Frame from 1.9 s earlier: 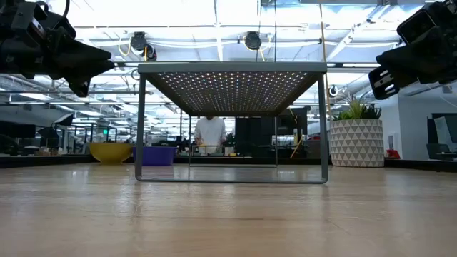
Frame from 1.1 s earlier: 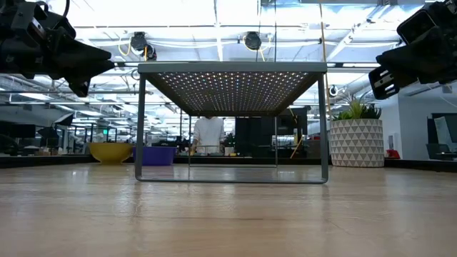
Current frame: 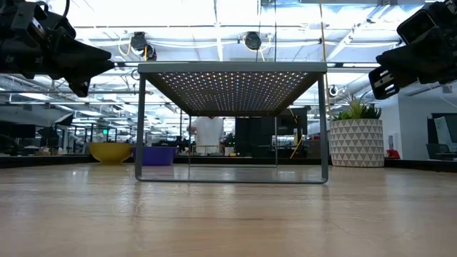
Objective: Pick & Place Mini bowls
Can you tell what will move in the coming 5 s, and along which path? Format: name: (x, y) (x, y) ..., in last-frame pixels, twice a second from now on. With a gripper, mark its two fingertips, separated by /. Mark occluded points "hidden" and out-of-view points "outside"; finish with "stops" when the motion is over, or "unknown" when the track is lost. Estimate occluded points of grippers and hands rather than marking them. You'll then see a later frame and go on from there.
robot's right gripper: (393, 65)/(391, 67) (393, 65)/(391, 67) (393, 65)/(391, 67) (393, 65)/(391, 67) (393, 65)/(391, 67) (393, 65)/(391, 67) (393, 65)/(391, 67) (393, 65)/(391, 67) (393, 66)/(390, 67) (393, 14)/(390, 17) outside

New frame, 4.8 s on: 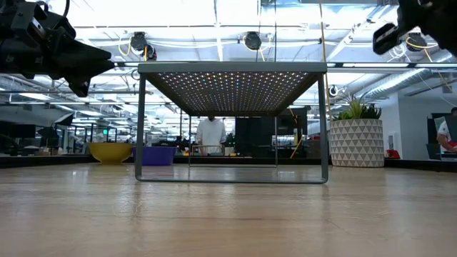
yellow mini bowl: hidden hidden hidden hidden hidden hidden hidden (427, 63) (376, 19) (340, 0) hidden
robot's right gripper: outside outside/(386, 15) outside outside outside outside outside (435, 73)/(435, 73) (367, 15)/(367, 15) outside outside

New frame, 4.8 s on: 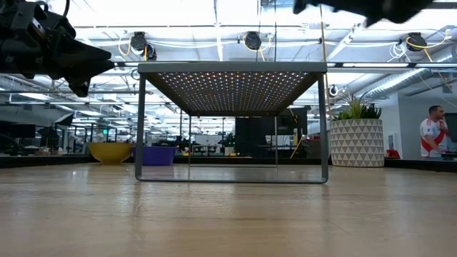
yellow mini bowl: hidden (216, 2) (237, 47) hidden hidden hidden hidden hidden hidden hidden hidden
robot's right gripper: outside (222, 9)/(222, 9) (242, 62)/(242, 62) (265, 87)/(265, 87) (265, 93)/(265, 94) (264, 92)/(265, 95) (273, 95)/(275, 98) (276, 93)/(278, 97) (272, 87)/(275, 93) (269, 45)/(271, 53) outside

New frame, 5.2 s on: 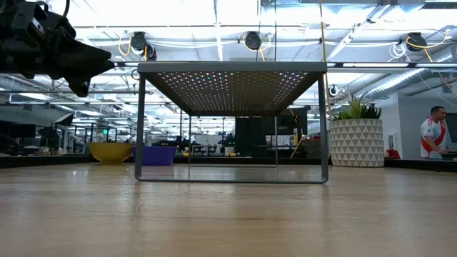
purple mini bowl: hidden hidden hidden hidden hidden hidden hidden hidden (251, 4) (251, 15) (244, 28)
robot's left gripper: (114, 62)/(109, 55) (114, 62)/(109, 55) (114, 62)/(109, 55) (114, 62)/(109, 55) (114, 62)/(109, 55) (114, 62)/(109, 55) (94, 8)/outside outside outside (205, 11)/(210, 15) (172, 22)/(184, 30)
robot's right gripper: outside outside outside outside outside outside outside outside outside (268, 16)/(268, 16) (257, 29)/(257, 29)

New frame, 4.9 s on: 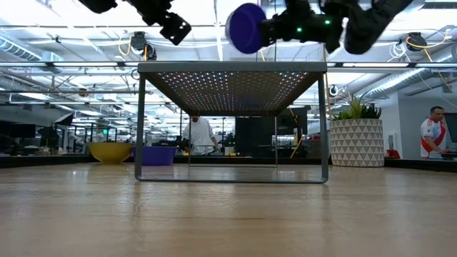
purple mini bowl: (246, 28) (230, 29) (230, 27) (225, 30) (220, 29) (205, 33) (194, 28) (194, 8) (169, 0) (175, 29) (178, 39)
robot's left gripper: (166, 22)/(178, 32) (202, 25)/(213, 33) (205, 20)/(216, 28) (202, 21)/(213, 28) (197, 27)/(205, 32) (191, 30)/(191, 30) (170, 17)/(170, 17) (184, 7)/(184, 7) (168, 17)/(168, 17) (170, 53)/(170, 53) (172, 66)/(172, 66)
robot's right gripper: (263, 26)/(263, 26) (242, 29)/(242, 29) (242, 25)/(242, 25) (238, 27)/(238, 27) (236, 26)/(236, 26) (230, 44)/(234, 43) (233, 49)/(241, 46) (269, 51)/(276, 46) (298, 59)/(307, 58) (304, 70)/(312, 68) (304, 71)/(312, 69)

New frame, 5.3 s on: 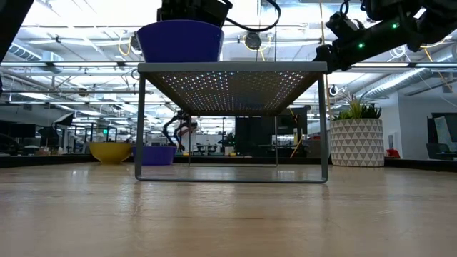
robot's left gripper: (172, 67)/(172, 66) (177, 68)/(178, 64) (168, 41)/(169, 33) outside outside outside outside outside outside outside outside
robot's right gripper: (304, 71)/(312, 69) (304, 71)/(312, 69) (304, 72)/(312, 70) (304, 72)/(312, 71) (305, 76)/(314, 76) (305, 79)/(310, 86) (305, 69)/(306, 78) (304, 61)/(305, 71) stops

